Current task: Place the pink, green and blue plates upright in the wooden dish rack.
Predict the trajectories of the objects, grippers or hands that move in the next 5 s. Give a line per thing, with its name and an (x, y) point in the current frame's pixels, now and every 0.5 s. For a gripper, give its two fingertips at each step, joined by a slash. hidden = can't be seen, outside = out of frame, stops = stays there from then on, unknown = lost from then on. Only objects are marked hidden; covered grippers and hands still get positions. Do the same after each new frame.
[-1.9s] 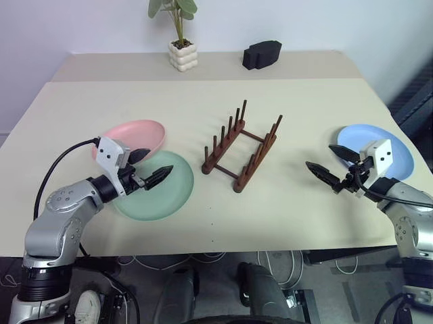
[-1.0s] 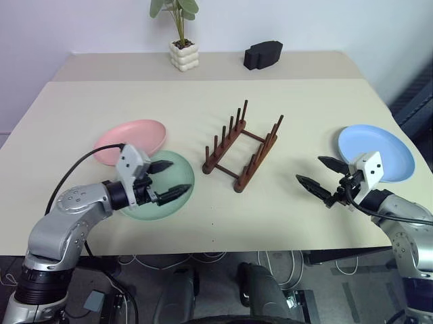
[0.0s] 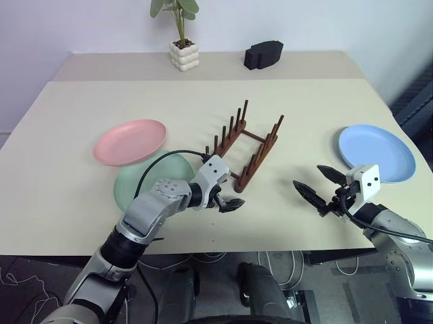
wooden dish rack: (242, 148) (256, 148) (270, 163) (277, 176) (278, 177) (279, 178) (279, 178) (277, 174) (273, 165) (273, 157) (273, 155)
left gripper: (229, 180)/(245, 201) (236, 178)/(247, 190) (238, 186)/(244, 196) (235, 194)/(238, 206) (231, 198)/(233, 205) (227, 201)/(229, 205) (242, 210)/(244, 213) (245, 205)/(247, 208) (245, 194)/(247, 197) (239, 180)/(241, 183) (233, 179)/(235, 182)
right gripper: (317, 165)/(293, 181) (316, 164)/(292, 179) (317, 176)/(294, 193) (316, 196)/(299, 211) (316, 206)/(307, 215) (317, 216)/(315, 219) (310, 213)/(308, 216) (307, 203)/(305, 205) (305, 189)/(303, 191) (305, 182)/(303, 184) (307, 186)/(305, 188)

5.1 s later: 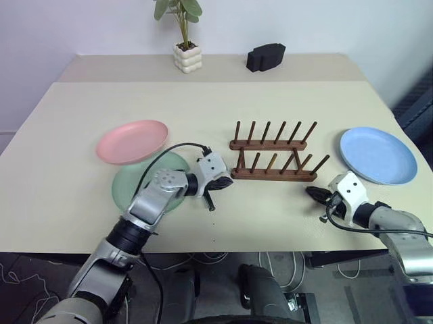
pink plate: (133, 142) (133, 142) (133, 140) (133, 136) (139, 138) (146, 132) (175, 107) (205, 83) (216, 77) (216, 73) (249, 39)
green plate: (152, 184) (152, 183) (153, 182) (149, 182) (146, 172) (147, 183) (148, 182) (144, 183) stops
left gripper: (231, 179)/(233, 182) (160, 123)/(184, 137) (95, 140)/(107, 131) (115, 146)/(124, 144) (108, 140)/(108, 138) (113, 128)/(114, 126) (143, 88)/(145, 86) (171, 55)/(174, 54) (162, 36)/(173, 35) (132, 13)/(157, 13) (102, 21)/(136, 13)
right gripper: (307, 187)/(305, 189) (292, 186)/(290, 188) (283, 185)/(281, 188) (281, 190)/(279, 193) (283, 189)/(281, 192) (264, 175)/(262, 178) (219, 122)/(210, 155) (204, 114)/(198, 148) (206, 115)/(203, 139) (208, 118)/(208, 129) (234, 87)/(233, 91)

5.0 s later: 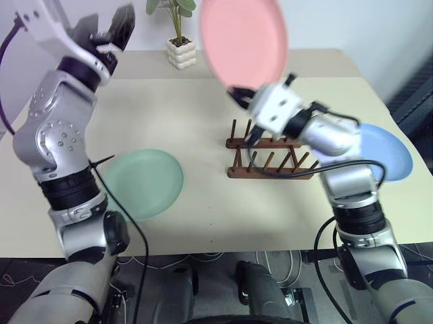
pink plate: (244, 38) (320, 61) (339, 82) (326, 97) (324, 109) (322, 131) stops
green plate: (143, 184) (143, 184) (143, 184) (143, 184) (143, 184) (143, 184) (143, 184) (143, 184) (143, 184) (155, 159) (179, 112)
left gripper: (96, 14)/(131, 4) (176, 112)/(199, 129) (202, 148)/(218, 171) (206, 156)/(221, 179) (207, 158)/(221, 181) (208, 158)/(223, 183) (207, 155)/(223, 180) (139, 138)/(163, 150) (111, 171)/(130, 170) (122, 152)/(128, 148) (139, 94)/(144, 92)
right gripper: (228, 88)/(227, 91) (316, 85)/(312, 88) (348, 96)/(343, 98) (341, 106)/(337, 107) (340, 112)/(336, 114) (342, 115)/(338, 116) (381, 91)/(362, 95) (301, 103)/(283, 135) (243, 126)/(233, 166) (225, 127)/(219, 166) (214, 117)/(209, 154)

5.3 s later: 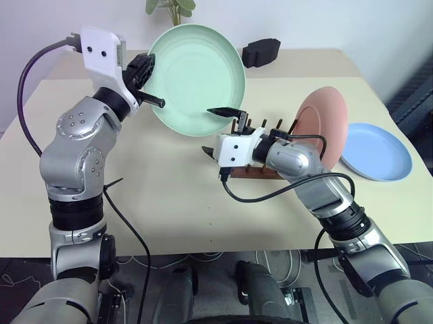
green plate: (194, 80) (198, 86) (214, 65) (248, 50) (278, 71) (289, 93) (293, 104) (289, 122) (287, 131) stops
blue plate: (375, 153) (375, 153) (375, 153) (375, 153) (375, 153) (375, 153) (375, 153) (375, 153) (376, 153) (378, 154) (388, 120)
left gripper: (151, 56)/(155, 54) (154, 56)/(160, 56) (103, 48)/(129, 45) (137, 107)/(163, 117) (198, 160)/(215, 184) (212, 167)/(228, 194) (212, 167)/(227, 194) (212, 167)/(227, 194) (212, 166)/(228, 194) (217, 165)/(232, 193) (220, 164)/(235, 193)
right gripper: (206, 110)/(202, 146) (203, 127)/(204, 139) (211, 111)/(211, 117) (245, 88)/(241, 92) (279, 93)/(275, 96) (293, 105)/(289, 107) (299, 109)/(295, 111) (305, 108)/(295, 110) (335, 92)/(311, 106) (376, 134)/(348, 156) (395, 136)/(373, 154)

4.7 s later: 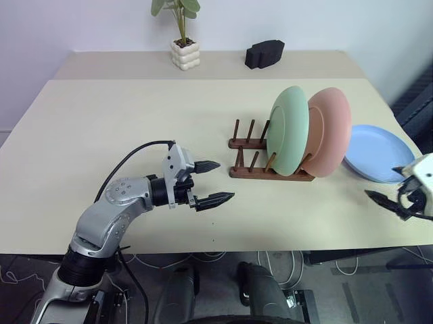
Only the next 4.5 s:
blue plate: (378, 154) (394, 97) (411, 40) (369, 4) (223, 49) (244, 84) (254, 100) (252, 109) (251, 119) (250, 129)
left gripper: (221, 165)/(235, 194) (219, 163)/(234, 192) (218, 162)/(233, 191) (202, 155)/(218, 181) (181, 151)/(198, 175) stops
right gripper: (392, 169)/(365, 190) (397, 114)/(379, 129) (402, 59)/(393, 68) (342, 28)/(336, 35) (222, 73)/(217, 76) (239, 92)/(235, 94) (250, 102)/(246, 103) (258, 96)/(245, 106) (268, 87)/(245, 110) (278, 79)/(244, 113)

